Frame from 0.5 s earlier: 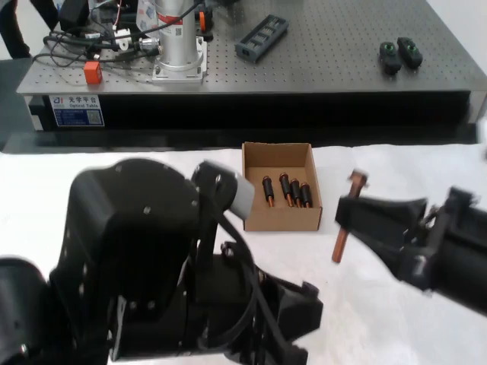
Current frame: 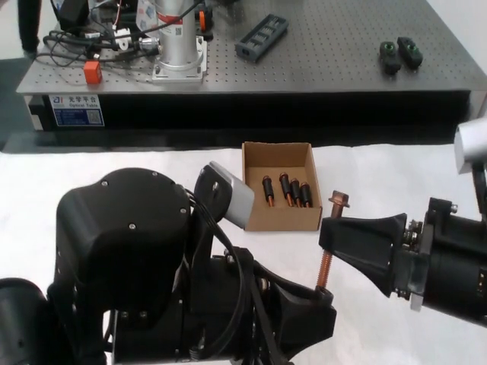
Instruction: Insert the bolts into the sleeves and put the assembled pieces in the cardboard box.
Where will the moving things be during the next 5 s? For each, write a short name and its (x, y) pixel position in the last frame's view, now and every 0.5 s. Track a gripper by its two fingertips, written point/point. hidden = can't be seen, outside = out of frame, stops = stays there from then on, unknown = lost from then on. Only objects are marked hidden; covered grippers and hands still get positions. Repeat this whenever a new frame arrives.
copper bolt: (330, 240) (333, 239) (336, 238) (335, 239) (331, 240) (335, 213) (333, 233) (327, 249) (294, 226) (278, 152) (281, 175)
black sleeve: (319, 311) (318, 307) (316, 303) (313, 299) (309, 294) (312, 294) (316, 296) (317, 290) (295, 221) (278, 148) (280, 172)
left gripper: (333, 321)/(323, 306) (331, 317)/(321, 303) (330, 314)/(320, 299) (327, 310)/(317, 295) (323, 305)/(313, 290) (326, 306)/(316, 290) (330, 308)/(320, 293) (330, 300)/(320, 286) (305, 227)/(297, 215) (277, 153)/(277, 145) (276, 173)/(286, 170)
right gripper: (323, 236)/(329, 228) (326, 235)/(332, 227) (328, 233)/(335, 225) (327, 233)/(334, 225) (323, 235)/(330, 227) (327, 208)/(334, 200) (325, 228)/(331, 219) (323, 238)/(329, 229) (352, 273)/(357, 262) (410, 331)/(415, 321) (425, 363)/(430, 359)

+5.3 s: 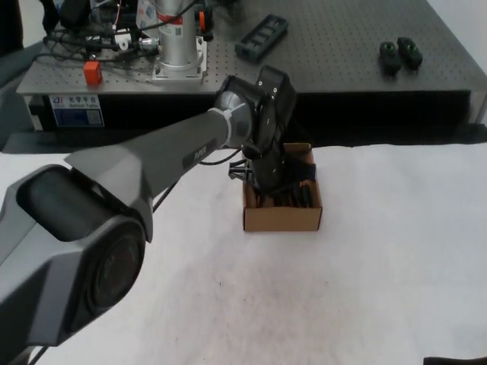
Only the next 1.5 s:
left gripper: (267, 195)/(279, 192) (260, 111)/(276, 109) (177, 190)/(180, 182) (128, 238)/(122, 226)
right gripper: (425, 363)/(431, 363) (434, 351)/(441, 340) outside outside

